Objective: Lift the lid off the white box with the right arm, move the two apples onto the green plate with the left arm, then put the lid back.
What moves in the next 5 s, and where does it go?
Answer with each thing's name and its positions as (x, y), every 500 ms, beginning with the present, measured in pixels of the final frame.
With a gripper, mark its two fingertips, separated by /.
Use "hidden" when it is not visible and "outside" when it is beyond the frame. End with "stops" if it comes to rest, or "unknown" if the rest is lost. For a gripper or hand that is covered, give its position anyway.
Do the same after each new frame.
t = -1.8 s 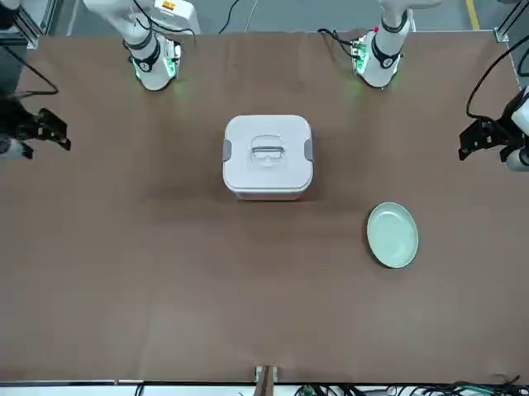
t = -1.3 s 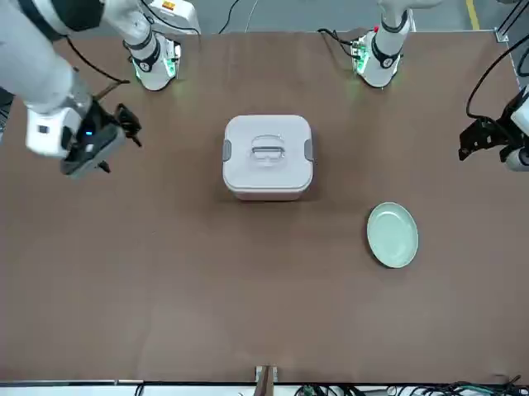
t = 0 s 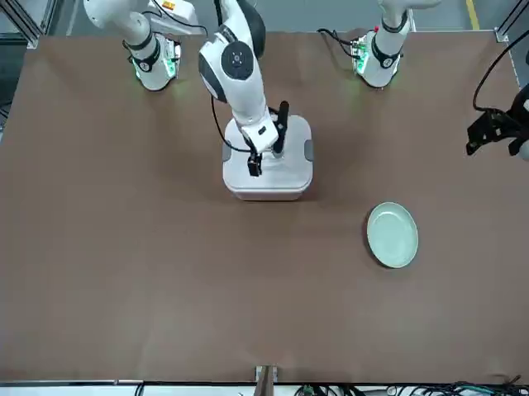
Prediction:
white lid with handle: (268, 153) (268, 153) (268, 153) (268, 153) (268, 153) (268, 154) (266, 155) (249, 162) (210, 182) (170, 205) (138, 218)
left gripper: (255, 173)/(277, 157) (256, 172)/(277, 157) (257, 171)/(277, 157) (258, 170)/(277, 157) (261, 164)/(275, 155) (265, 155)/(272, 152) (264, 152)/(270, 150) (247, 157)/(252, 154) (205, 175)/(210, 171) (161, 196)/(165, 191) (127, 209)/(131, 205)
right gripper: (511, 154)/(527, 155) (512, 154)/(527, 155) (513, 154)/(527, 155) (513, 154)/(527, 155) (513, 154)/(527, 155) (513, 154)/(527, 155) (513, 154)/(527, 155) (512, 154)/(527, 155) (488, 151)/(513, 150) (408, 138)/(445, 136) (311, 122)/(343, 120)

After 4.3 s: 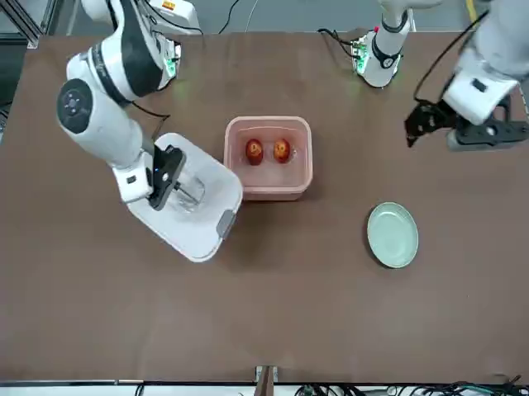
white lid with handle: (185, 198) (147, 215) (135, 219) (130, 219) (127, 218) (126, 217) (124, 215) stops
left gripper: (178, 189)/(182, 185) (136, 205)/(141, 201) (123, 209)/(127, 205) (118, 210)/(122, 205) (117, 209)/(121, 205) (114, 208)/(119, 204) (112, 206)/(117, 202) stops
right gripper: (453, 145)/(491, 144) (341, 127)/(375, 125) (285, 119)/(316, 118) (257, 116)/(286, 116) (257, 121)/(284, 122) (263, 135)/(289, 136) (270, 148)/(293, 149) (270, 149)/(293, 150) (271, 151)/(293, 152) stops

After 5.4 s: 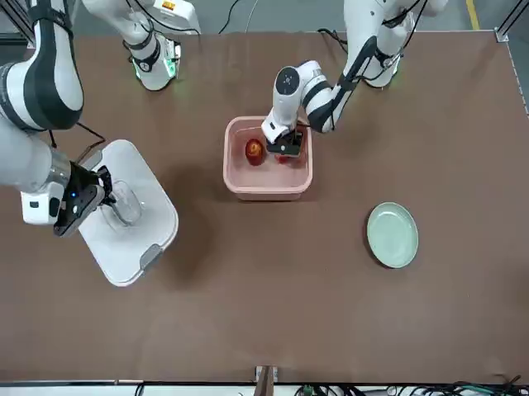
red-yellow apple: (282, 152) (282, 154) (283, 150) (283, 129) (320, 133) (383, 170) (400, 203) (405, 233) (398, 239) stops
right gripper: (273, 154)/(293, 158) (274, 156)/(291, 158) (275, 150)/(292, 152) (273, 130)/(293, 130) (310, 132)/(332, 134) (375, 167)/(394, 174) (393, 199)/(410, 208) (398, 229)/(414, 239) (390, 235)/(407, 245) (363, 216)/(384, 223) (336, 198)/(361, 201)

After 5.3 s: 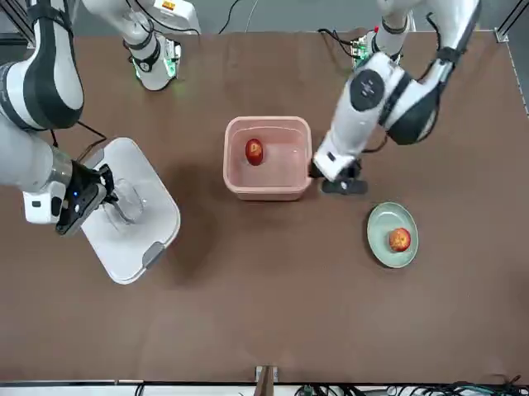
right gripper: (320, 186)/(347, 188) (288, 175)/(313, 175) (256, 164)/(280, 163) (243, 158)/(265, 157) (243, 158)/(264, 156) (242, 156)/(263, 155) (240, 155)/(263, 154) (241, 157)/(263, 155) (244, 157)/(263, 155) (245, 155)/(264, 154) (252, 147)/(271, 146)

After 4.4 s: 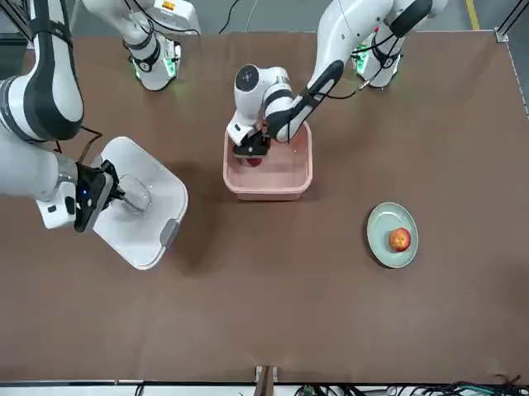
white lid with handle: (131, 203) (131, 203) (131, 203) (143, 202) (174, 195) (204, 185) (229, 177) (244, 169) (251, 158) (258, 150) (264, 147)
dark red apple: (254, 154) (258, 148) (276, 133) (326, 153) (365, 181) (377, 205) (385, 221) stops
left gripper: (122, 197)/(125, 192) (121, 197)/(124, 192) (121, 197)/(124, 192) (134, 198)/(136, 193) (166, 192)/(167, 187) (199, 181)/(202, 177) (227, 173)/(232, 169) (243, 166)/(248, 162) (251, 155)/(255, 151) (257, 147)/(262, 143) (263, 145)/(268, 141)
right gripper: (245, 157)/(263, 156) (249, 149)/(267, 148) (266, 135)/(286, 134) (317, 155)/(337, 157) (358, 180)/(377, 187) (369, 203)/(388, 211) (377, 218)/(395, 226) (377, 219)/(395, 228) (374, 219)/(392, 228) (372, 219)/(394, 230) (392, 217)/(418, 224)

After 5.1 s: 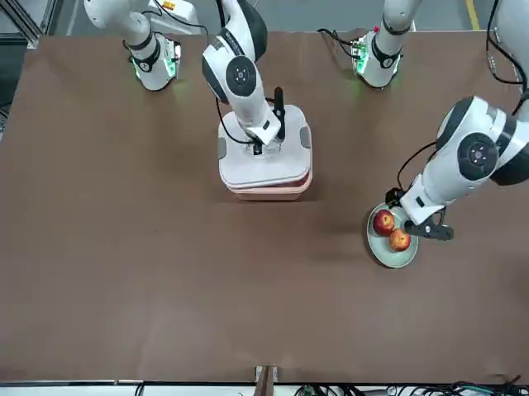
left gripper: (264, 144)/(269, 141) (265, 152)/(270, 148) (268, 150)/(273, 148) (266, 152)/(271, 149) (266, 152)/(271, 150) (265, 153)/(272, 150) (260, 167)/(279, 153) (246, 177)/(265, 161) (187, 200)/(210, 182) (129, 223)/(154, 203) (66, 223)/(95, 206)
right gripper: (398, 216)/(424, 223) (425, 220)/(455, 225) (437, 221)/(467, 230) (457, 202)/(489, 212) (469, 185)/(502, 194) (487, 148)/(520, 155) (469, 125)/(503, 130) (486, 122)/(519, 125) (483, 131)/(516, 134) (480, 140)/(514, 143) (486, 145)/(518, 147)

